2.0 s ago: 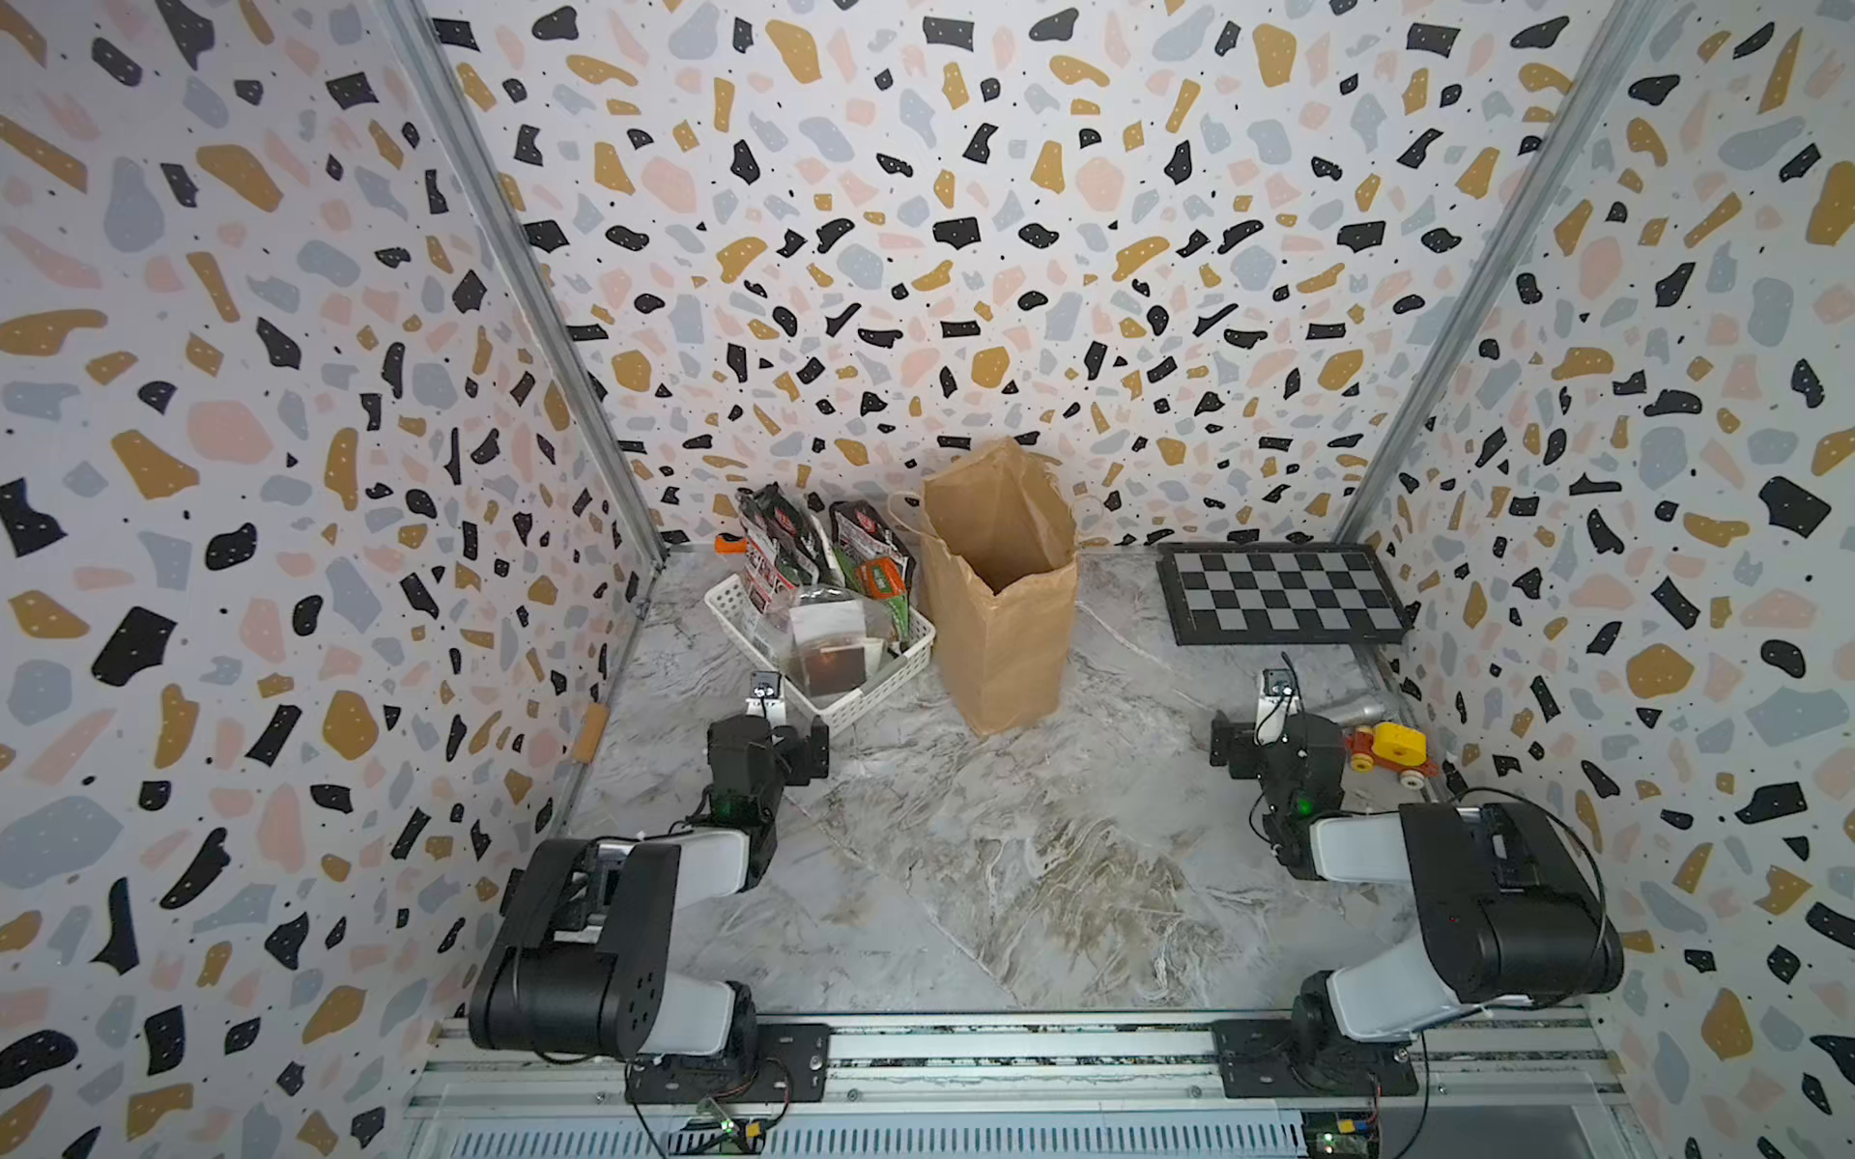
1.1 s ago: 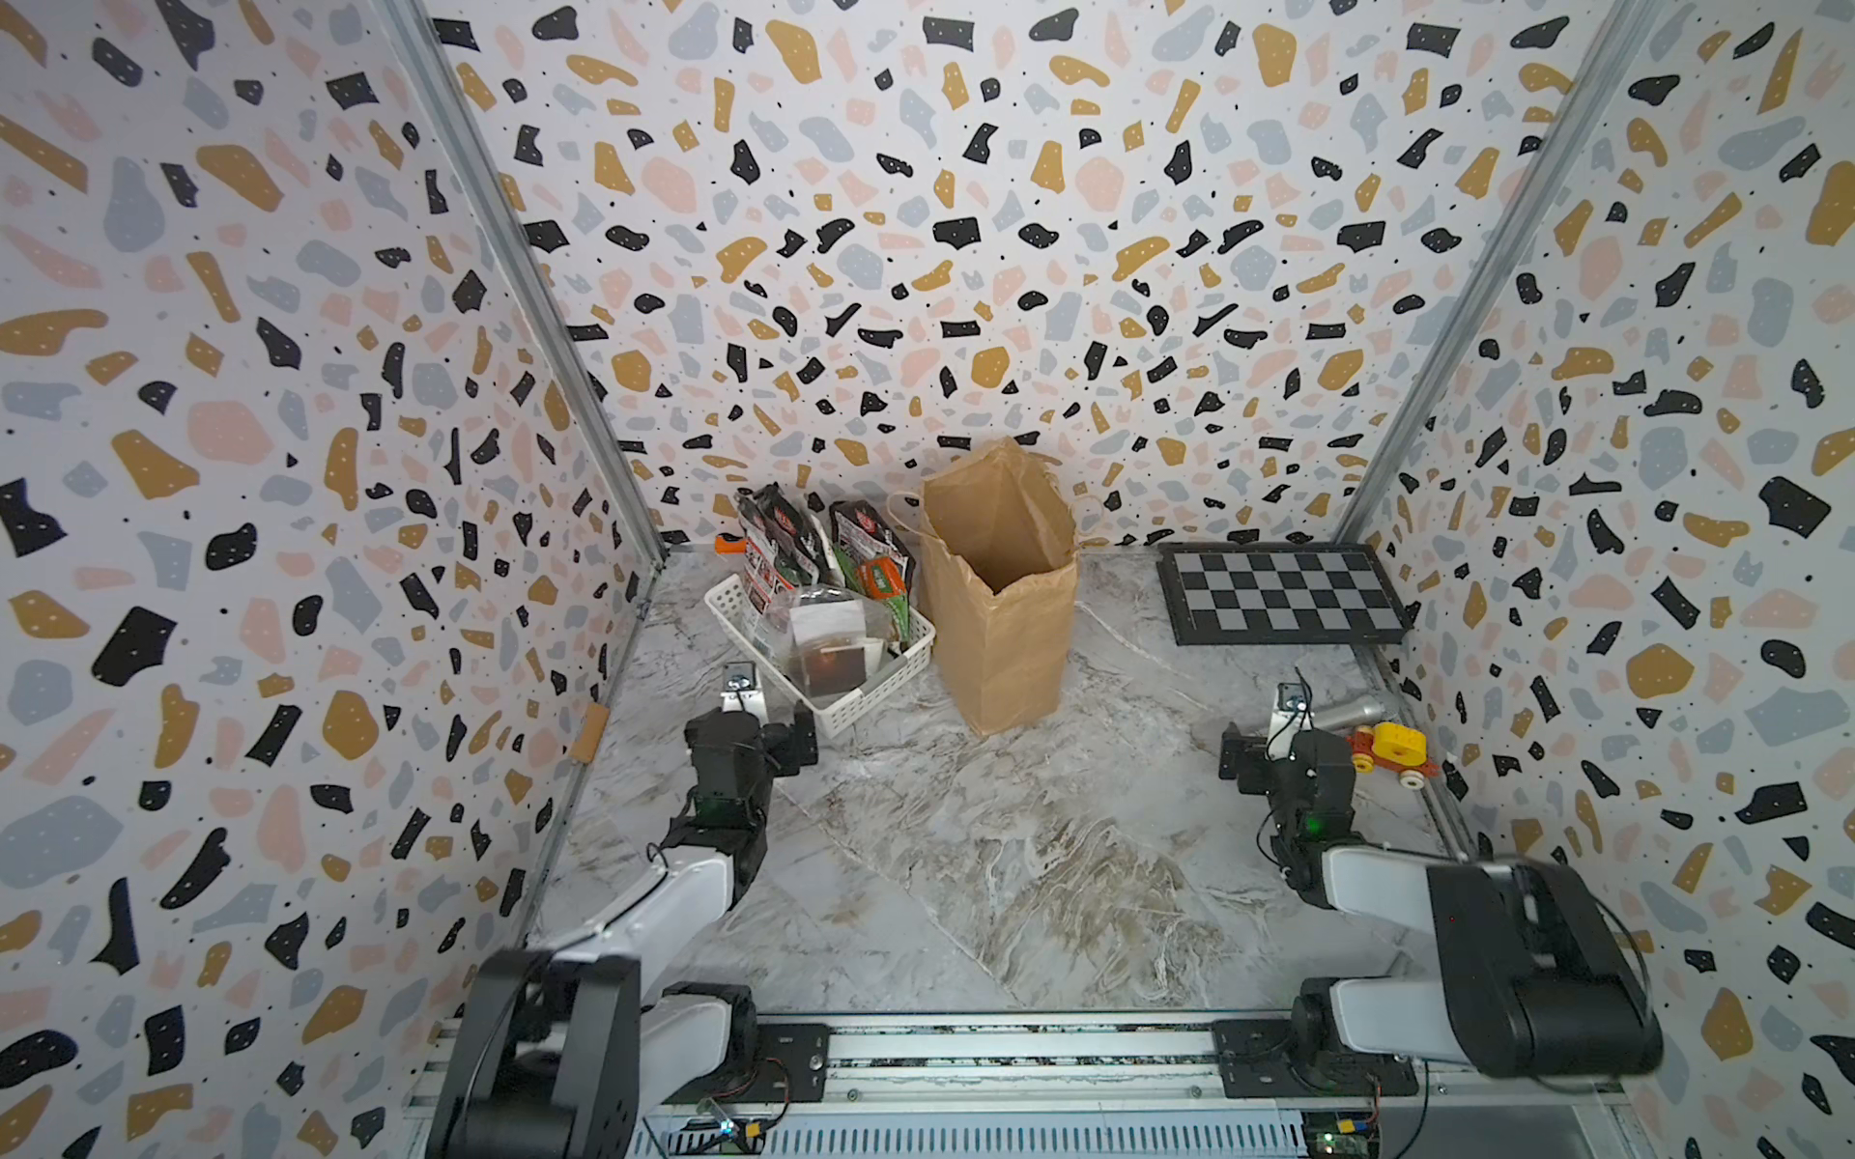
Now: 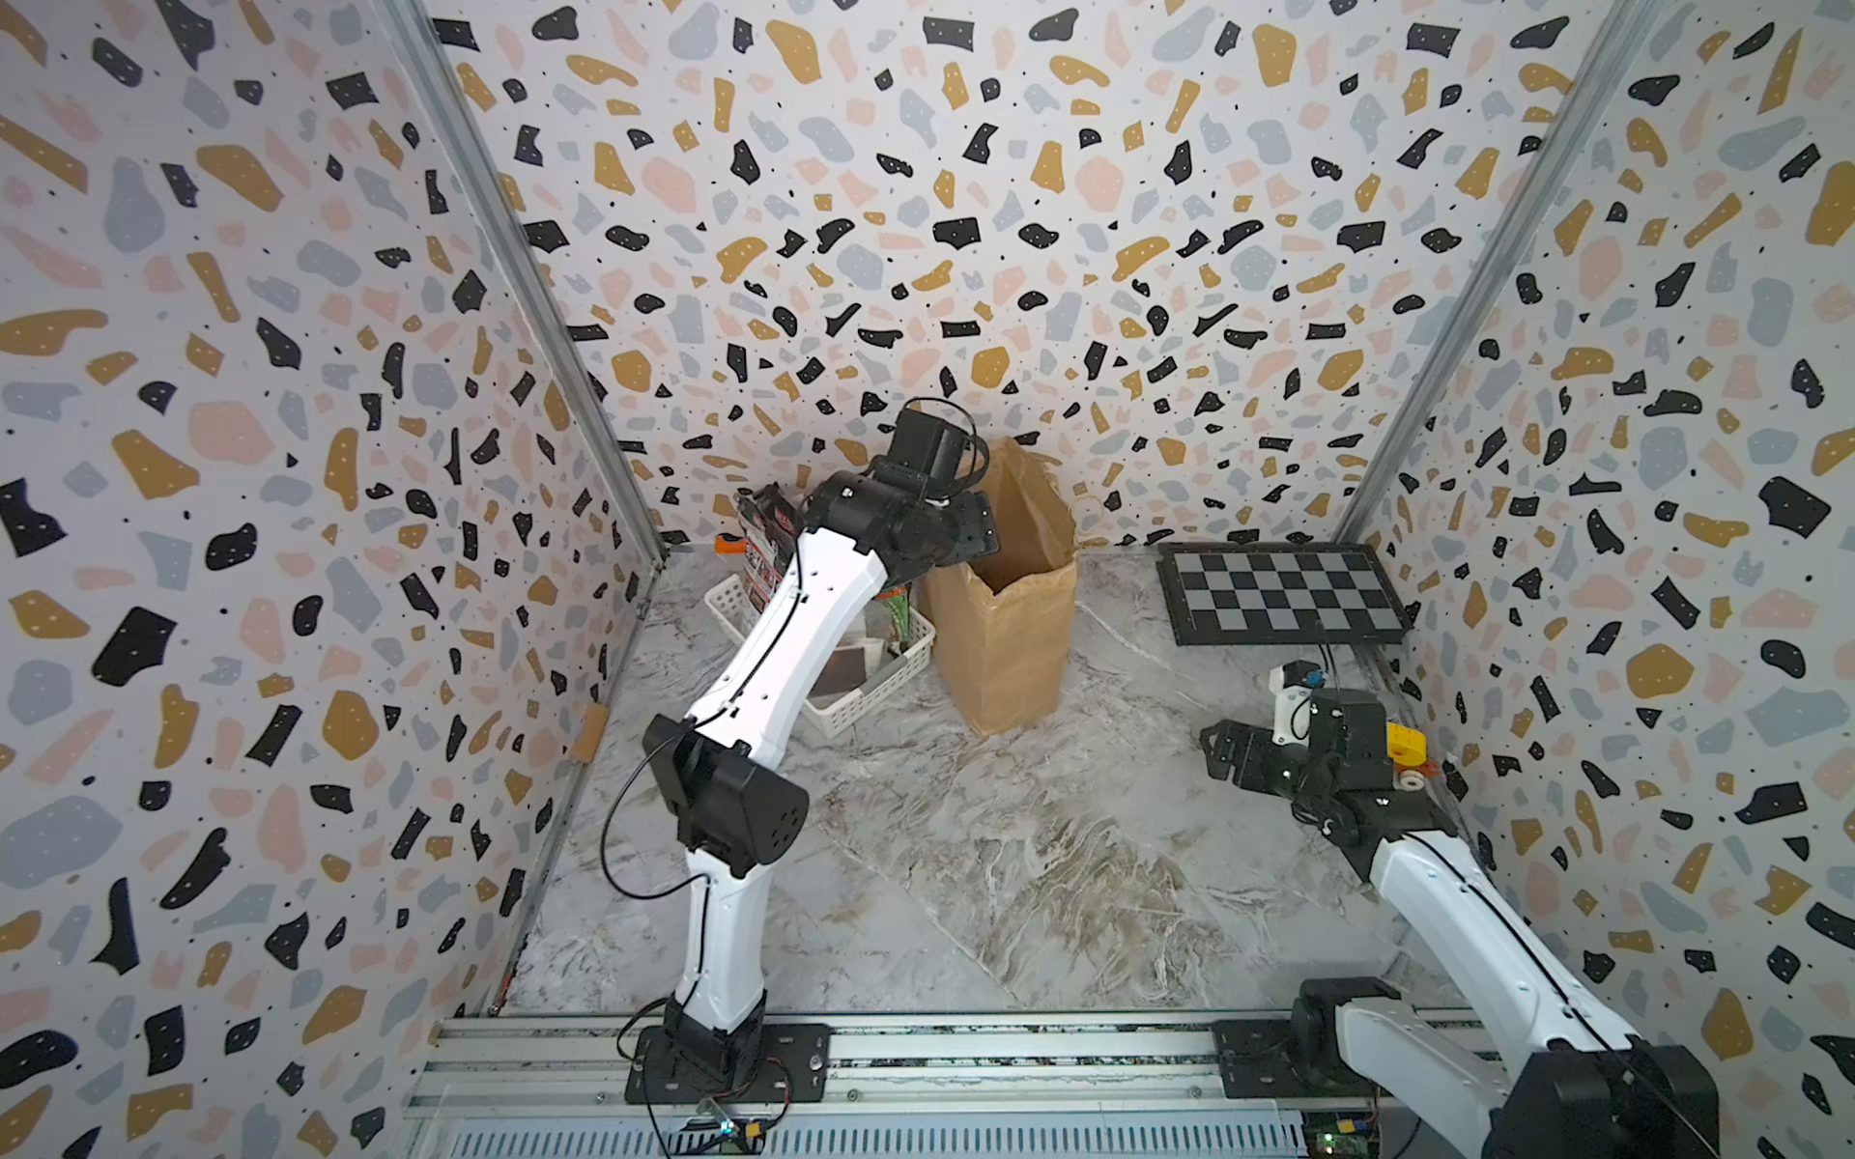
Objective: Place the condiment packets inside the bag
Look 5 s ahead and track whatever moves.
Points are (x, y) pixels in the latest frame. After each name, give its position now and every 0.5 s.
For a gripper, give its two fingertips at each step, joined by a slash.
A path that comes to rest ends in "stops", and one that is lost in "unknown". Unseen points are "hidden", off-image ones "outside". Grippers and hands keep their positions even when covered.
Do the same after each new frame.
brown paper bag: (1000, 588) (1003, 592) (976, 630) (757, 721) (683, 787) (687, 797) (687, 795) (720, 801) (800, 765) (876, 729) (920, 704)
white plastic basket: (820, 637) (820, 637) (820, 637) (820, 637) (820, 637) (821, 638) (825, 640) (920, 665) (1050, 683) (1138, 693) (1151, 693)
black, white and red packet: (765, 559) (765, 559) hidden (765, 559) (764, 559) (762, 559) (764, 564) (865, 587) (999, 604) (1092, 611) (1108, 611)
yellow and white packet: hidden hidden hidden (803, 553) (803, 553) (803, 554) (812, 558) (908, 579) (1047, 599) (1142, 609) (1157, 611)
black, white and red packet: (783, 551) (783, 551) hidden (783, 551) (783, 551) (783, 551) (789, 553) (889, 576) (1026, 595) (1121, 606) (1134, 608)
robot's left gripper: (933, 547)/(988, 527) (964, 559)/(964, 558) (918, 571)/(918, 571) (644, 655)/(644, 655) (565, 725)/(566, 725) (572, 744)/(573, 744) (570, 749)/(570, 749) (597, 730)/(597, 730) (727, 677)/(728, 677) (785, 663)/(785, 663) (835, 638)/(836, 638)
robot's right gripper: (1202, 736)/(1263, 750) (1206, 738)/(1267, 751) (1202, 739)/(1258, 754) (1068, 723)/(1102, 732) (953, 634)/(977, 642) (915, 622)/(936, 632) (925, 628)/(928, 630) (1009, 668)/(1011, 670) (1171, 722)/(1174, 724) (1245, 736)/(1248, 738) (1256, 732)/(1273, 742)

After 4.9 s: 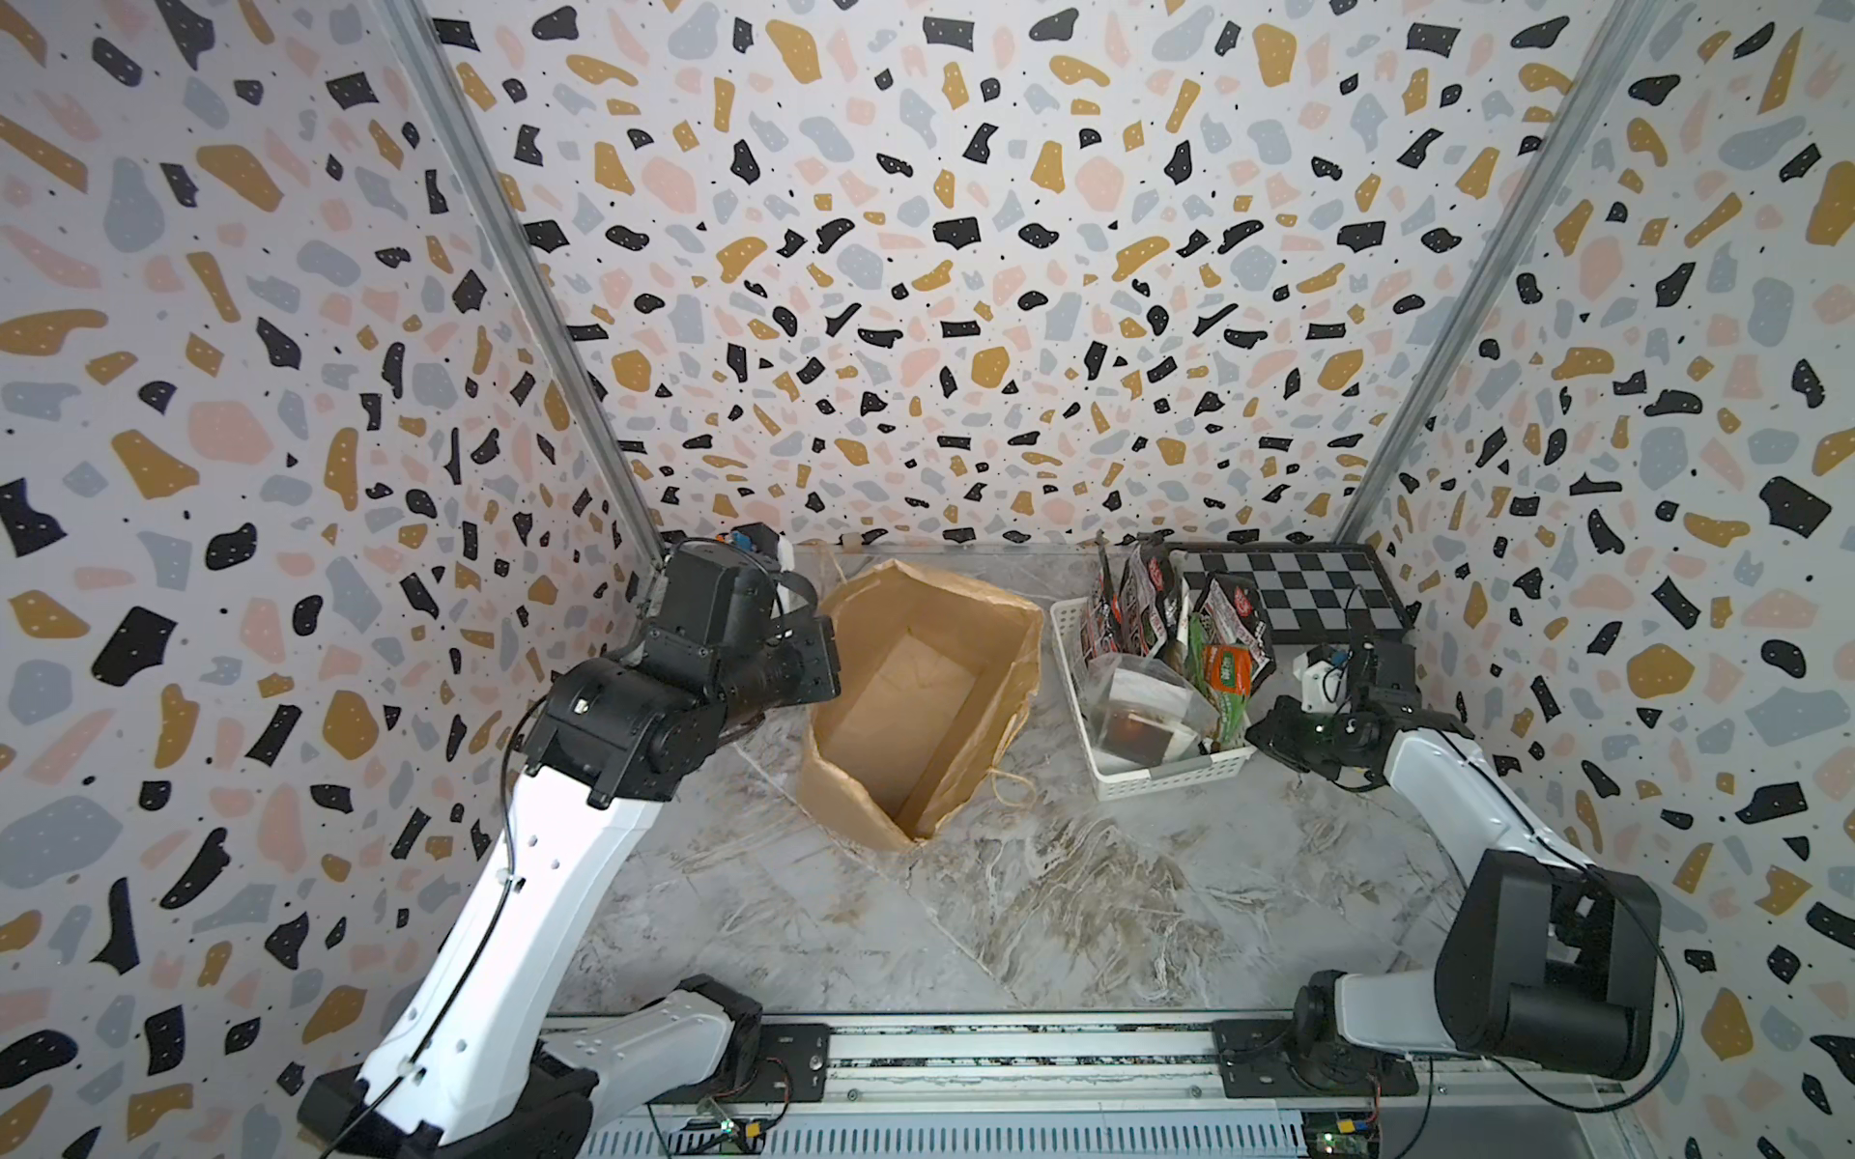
brown paper bag: (919, 701) (922, 710) (881, 699) (889, 701) (895, 704) (896, 704) (901, 710) (916, 727) (923, 728) (933, 730) (950, 740)
black, white and red packet: (1107, 611) (1110, 611) (1110, 611) (1110, 611) (1110, 609) (1119, 582) (1106, 538) (972, 544) (982, 610) (1003, 666) (1015, 676)
robot's left gripper: (826, 641)/(827, 641) (840, 685)/(840, 685) (832, 700)/(832, 700) (837, 704)/(837, 704) (840, 712)/(841, 712) (838, 716)/(839, 716) (848, 715)/(848, 715) (865, 716)/(865, 716) (858, 713)/(859, 713) (864, 704)/(864, 704) (880, 704)/(880, 704)
robot's right gripper: (1253, 737)/(1257, 739) (1278, 708)/(1312, 725) (1164, 641)/(1194, 640) (1093, 622)/(1130, 617) (1104, 628)/(1111, 626) (1127, 595)/(1129, 595) (1115, 516)/(1117, 515) (972, 509)/(973, 509) (979, 610)/(980, 609) (998, 671)/(999, 671) (1026, 681)/(1029, 680)

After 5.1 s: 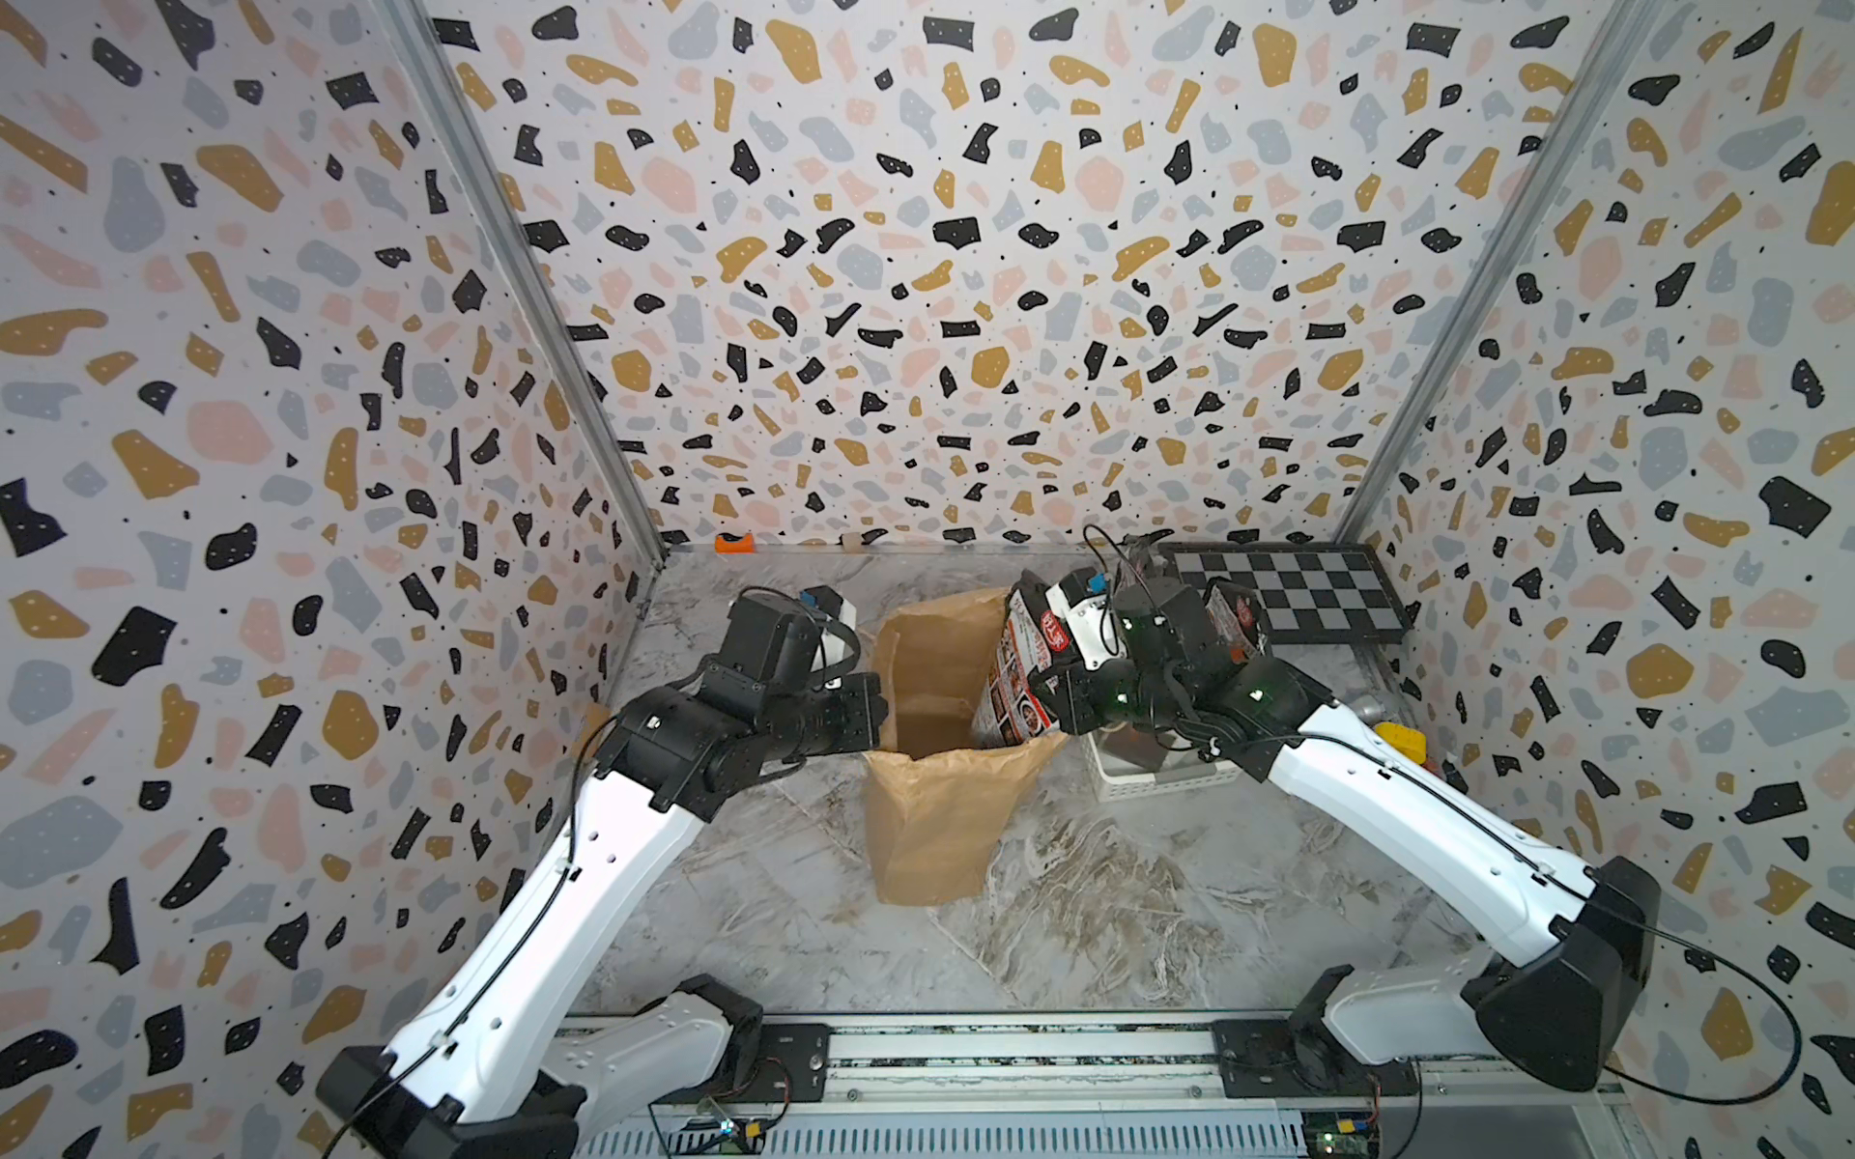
black, white and red packet: (1017, 678) (971, 707) (927, 707) stops
yellow and white packet: hidden hidden (1165, 623) (1165, 623) (1159, 626) (1148, 626) (1141, 629) (1129, 630) (1111, 625) stops
black, white and red packet: hidden hidden (1133, 611) (1130, 611) (1119, 611) (1102, 611) (1085, 615) (1074, 617) stops
robot's right gripper: (1031, 685)/(1037, 683) (1041, 678)/(1058, 673) (1112, 616)/(1158, 608) (1111, 587)/(1148, 584) (1101, 604)/(1140, 600) (1100, 582)/(1143, 576) (1043, 625)/(1081, 620) (1048, 634)/(1091, 627) (1073, 651)/(1124, 630) (1073, 639)/(1111, 631) (1087, 642)/(1119, 635)

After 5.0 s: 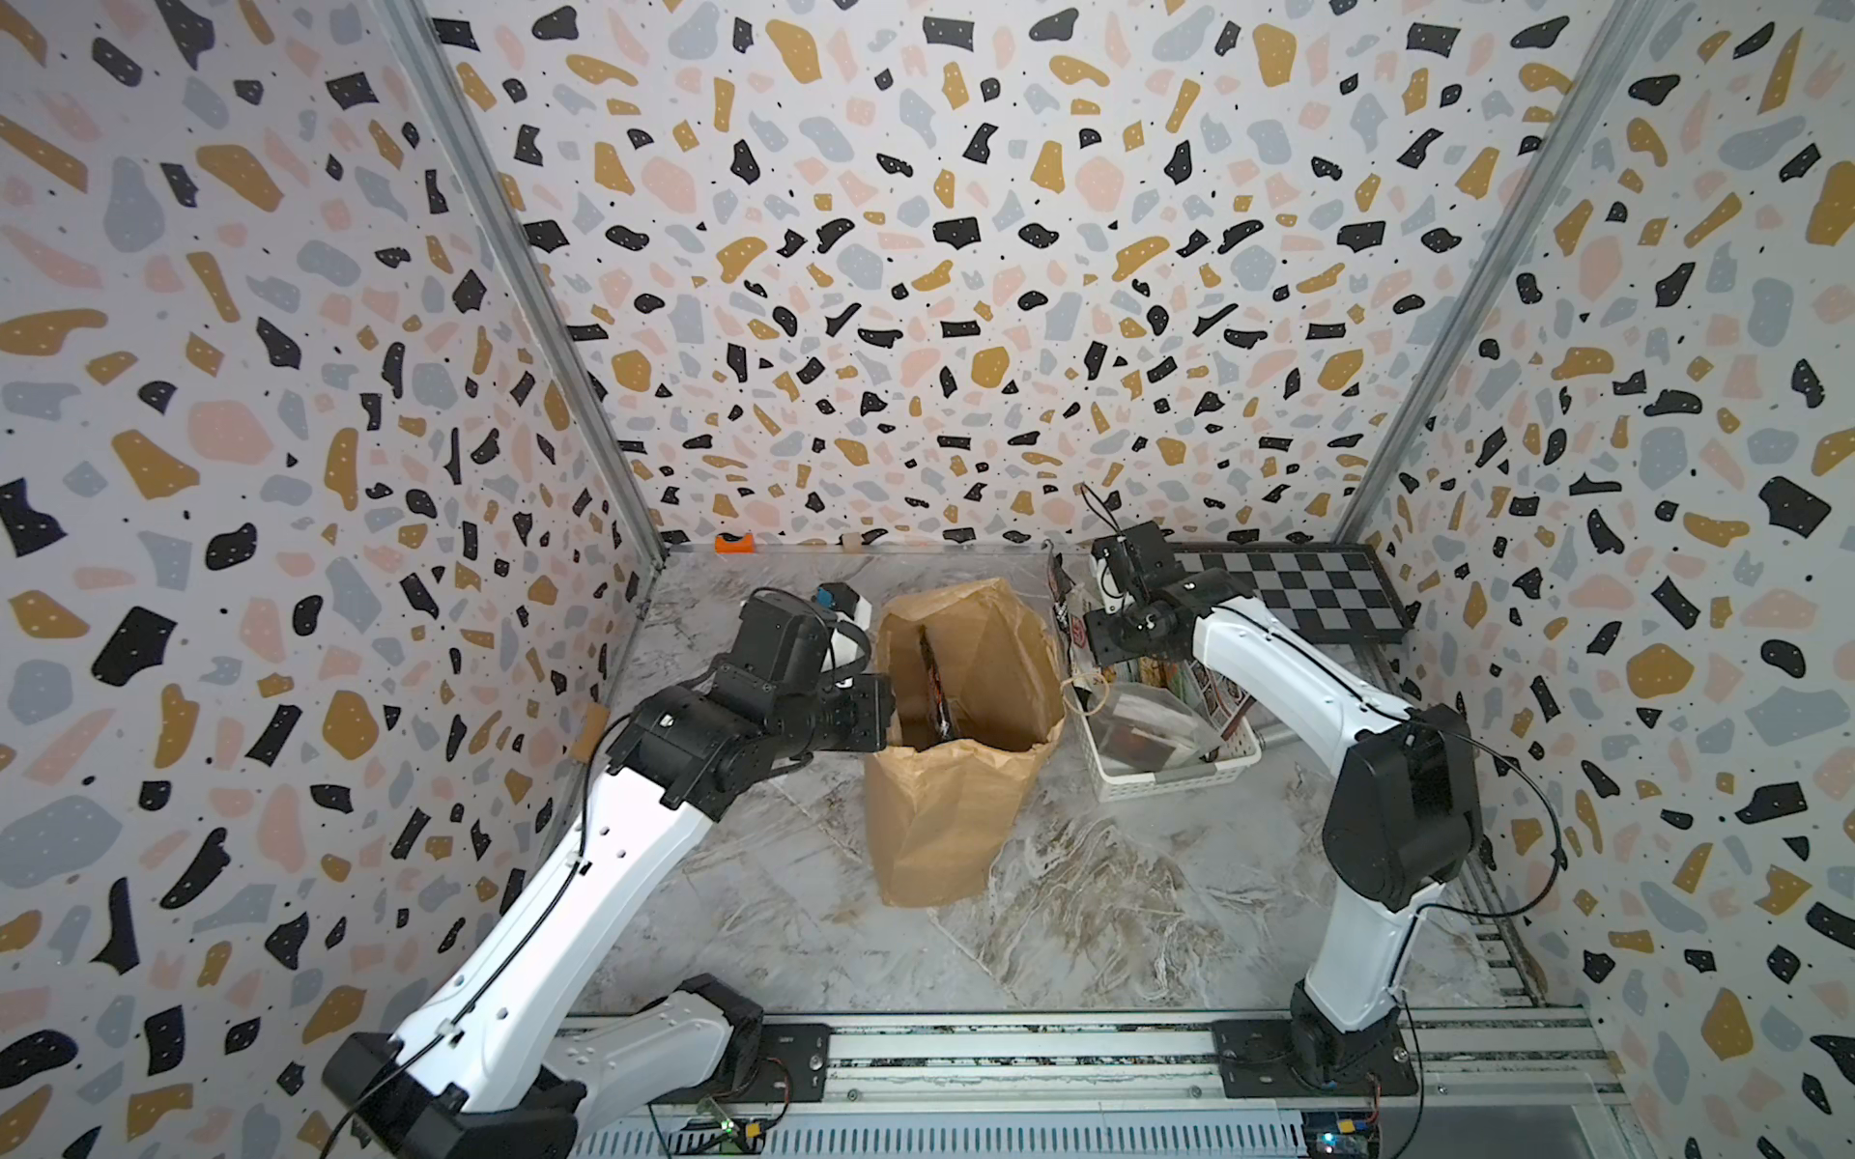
yellow and white packet: (1101, 626) (1101, 626) (1101, 626) (1103, 626) (1104, 626) (1104, 626) (1104, 626) (1104, 597) (1102, 535) (1071, 512) (1022, 606)
robot's right gripper: (1091, 643)/(1123, 635) (1068, 648)/(1115, 630) (1077, 700)/(1119, 673) (1095, 692)/(1136, 667) (1136, 635)/(1180, 626) (1078, 664)/(1117, 646) (1109, 648)/(1136, 638) (1115, 622)/(1115, 622) (1138, 535)/(1138, 534) (1074, 495)/(1074, 495) (995, 590)/(996, 590)

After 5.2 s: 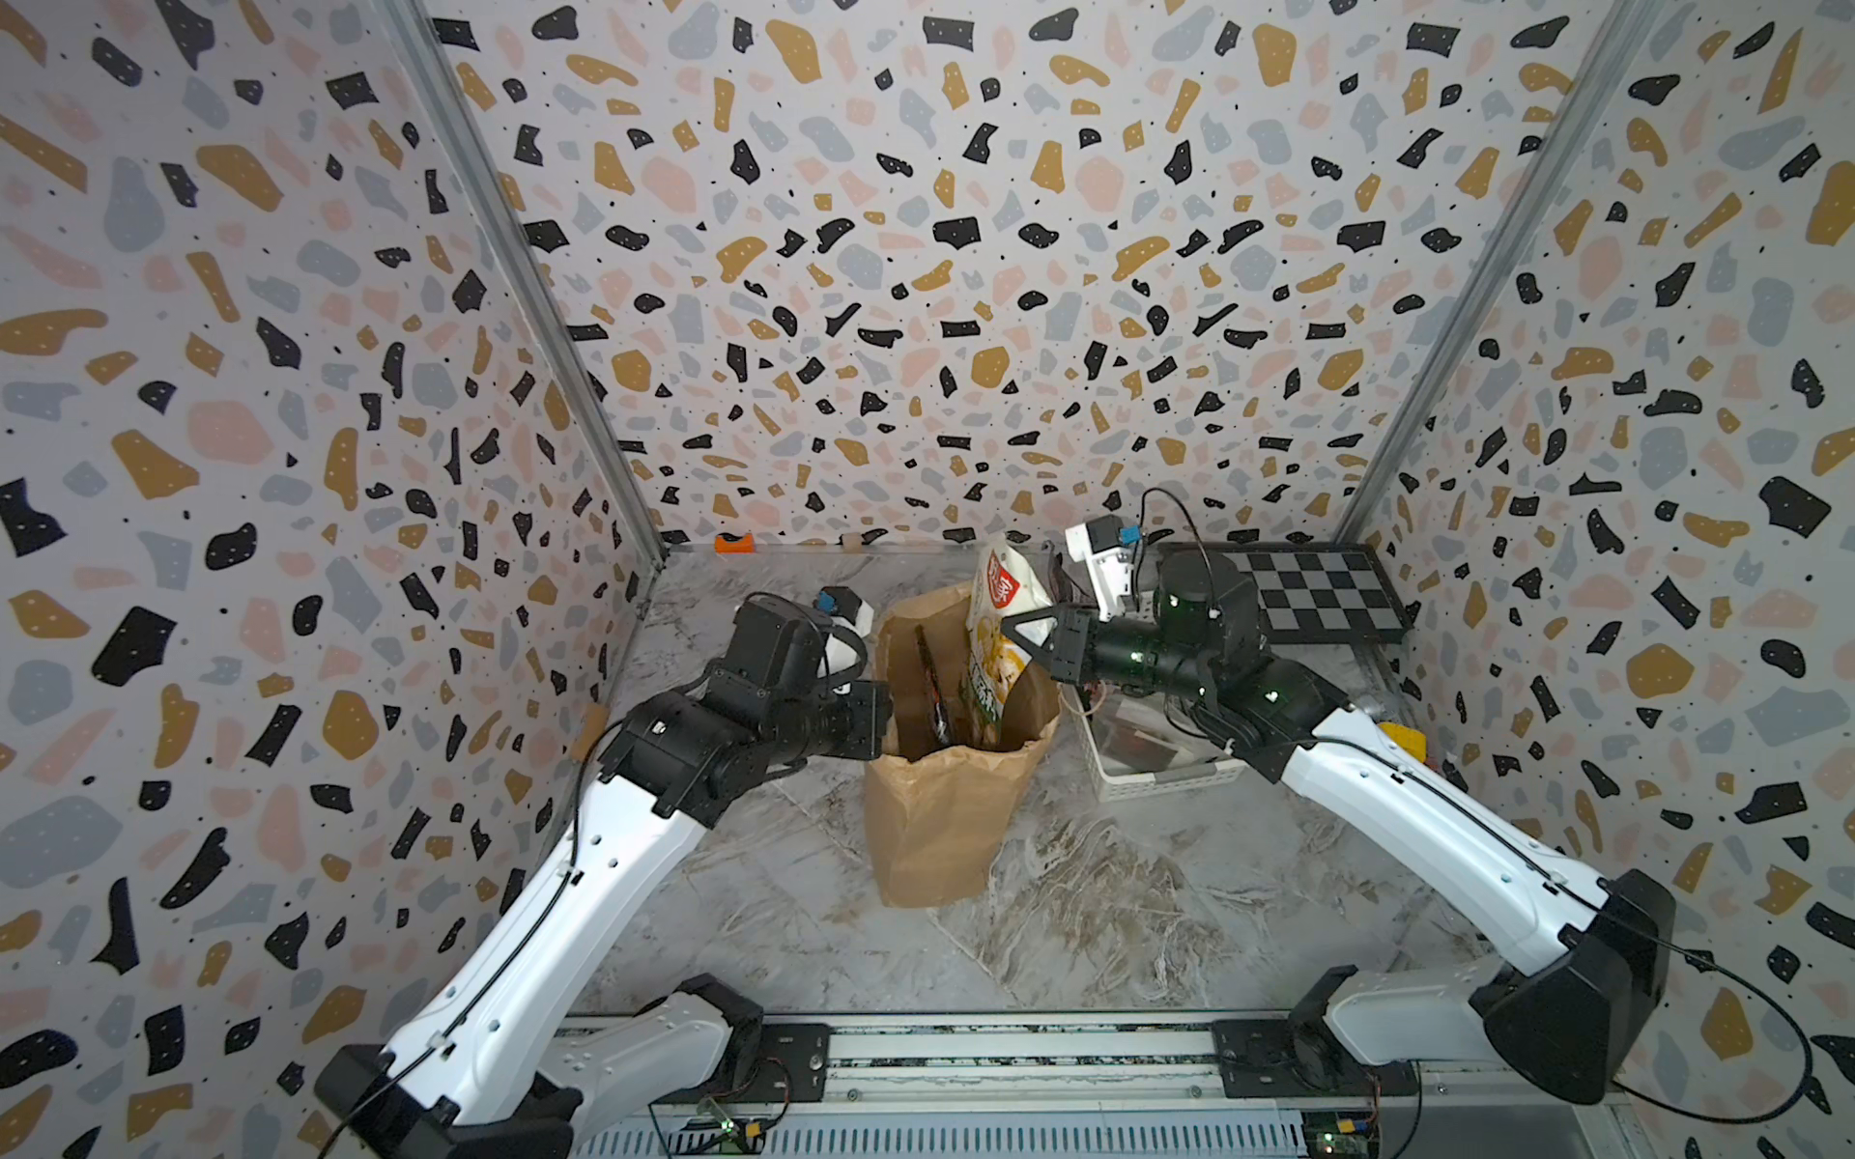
yellow and white packet: (1003, 643) (1003, 680) (976, 698) (953, 710) stops
black, white and red packet: (1078, 623) (1075, 623) (1077, 623) (1078, 622) (1083, 609) (1096, 578) (1104, 577) (1129, 613) (1132, 620) (1129, 619) (1137, 601)
robot's right gripper: (1002, 624)/(1002, 624) (1017, 665)/(1025, 667) (1060, 614)/(1101, 609) (1023, 638)/(1067, 623) (1096, 622)/(1097, 622) (1120, 569)/(1121, 569) (1140, 565)/(1141, 565) (1147, 578)/(1184, 572) (1119, 587)/(1175, 576) (1119, 647)/(1161, 644) (1140, 628)/(1141, 628)

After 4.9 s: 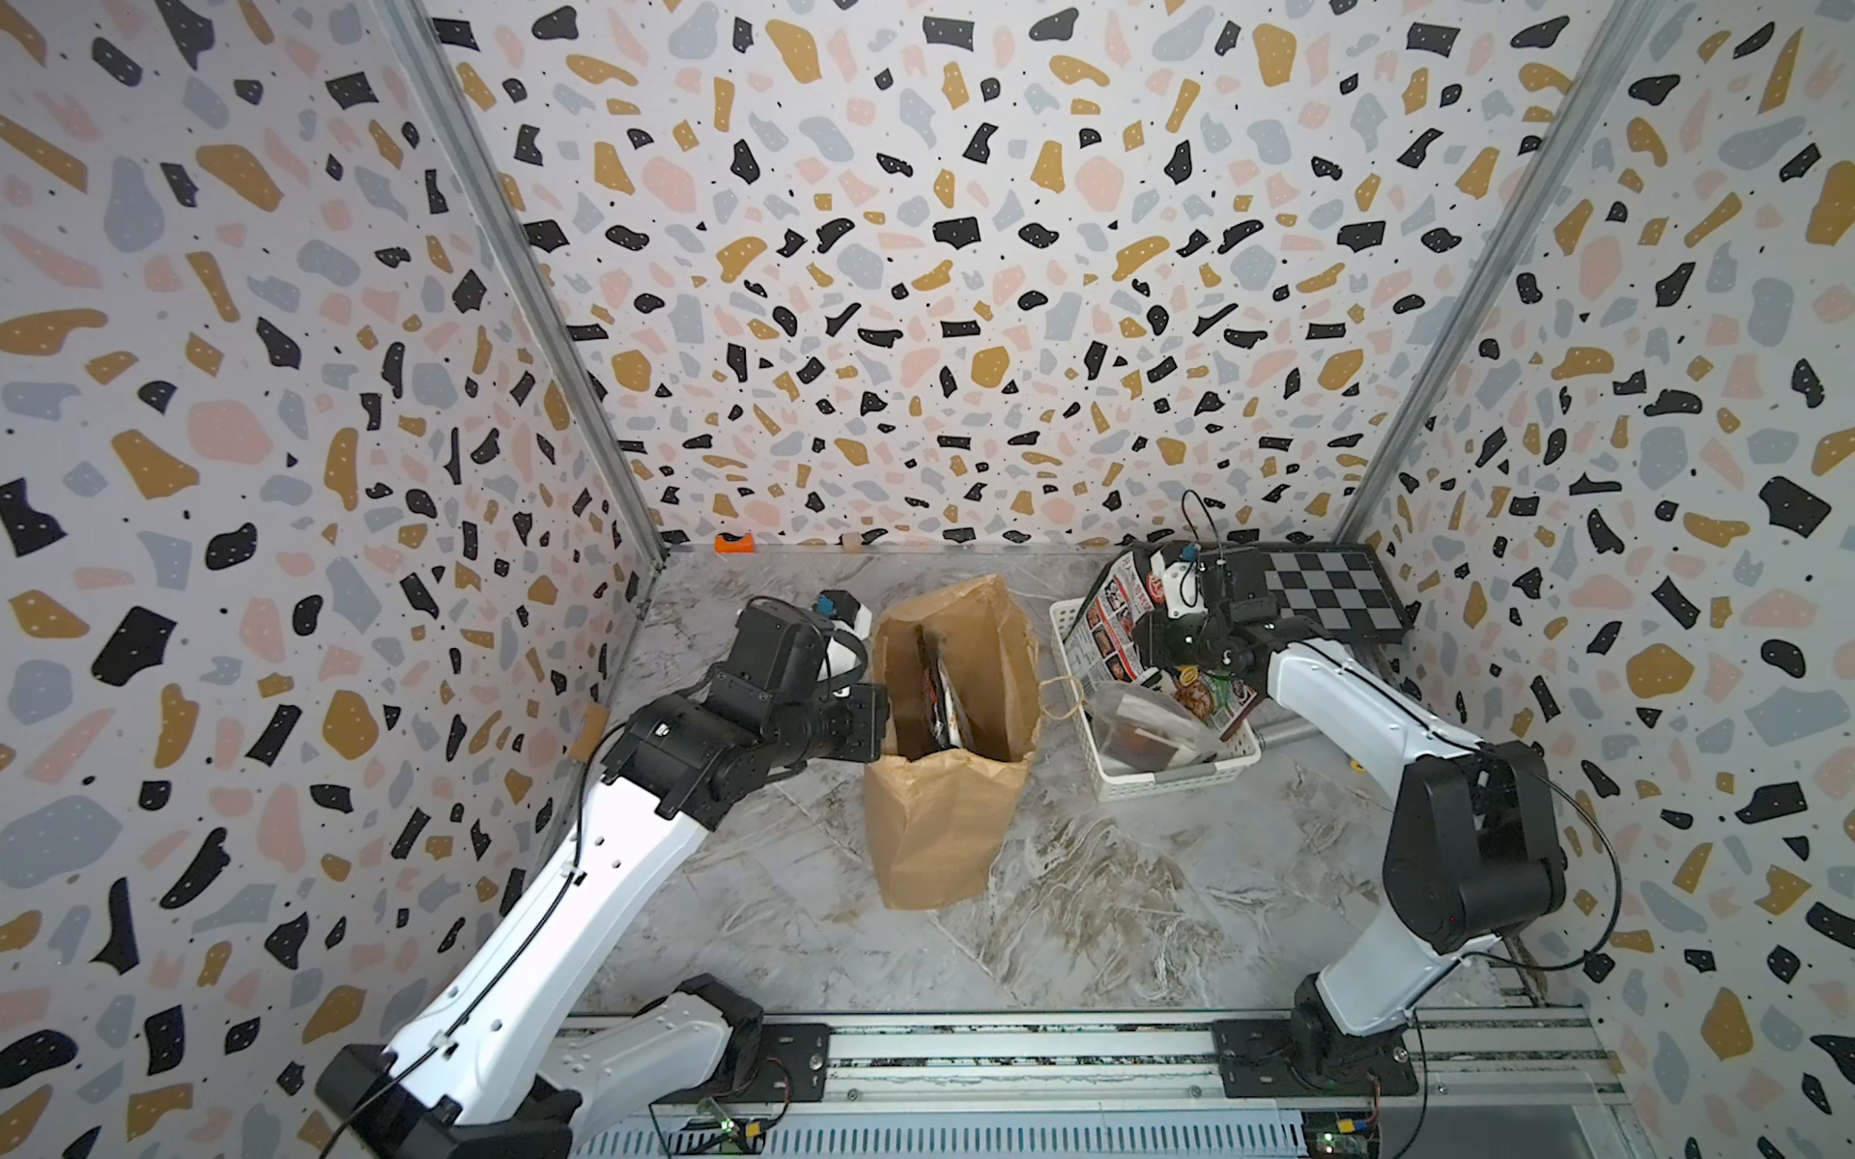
black, white and red packet: (933, 707) (933, 707) (933, 707) hidden hidden hidden hidden hidden hidden hidden (971, 721)
black, white and red packet: (1127, 617) (1127, 567) (1046, 569) (965, 621) (955, 643) (968, 656) (1012, 624) (1043, 631) (1005, 628) (1001, 668) (1009, 710)
robot's left gripper: (890, 705)/(890, 705) (890, 705)/(890, 705) (891, 704)/(891, 704) (891, 704)/(892, 704) (887, 707)/(888, 707) (892, 701)/(892, 701) (911, 683)/(911, 683) (937, 691)/(937, 691) (938, 699)/(938, 699) (923, 697)/(923, 697) (922, 698)/(922, 698)
robot's right gripper: (1133, 634)/(1134, 634) (1129, 545)/(1130, 545) (1036, 568)/(1037, 568) (956, 620)/(957, 620) (945, 664)/(946, 664) (986, 670)/(988, 669) (1006, 639)/(1007, 638) (1029, 628)/(1030, 627) (964, 620)/(966, 619) (960, 683)/(961, 683) (1015, 667)/(1050, 661)

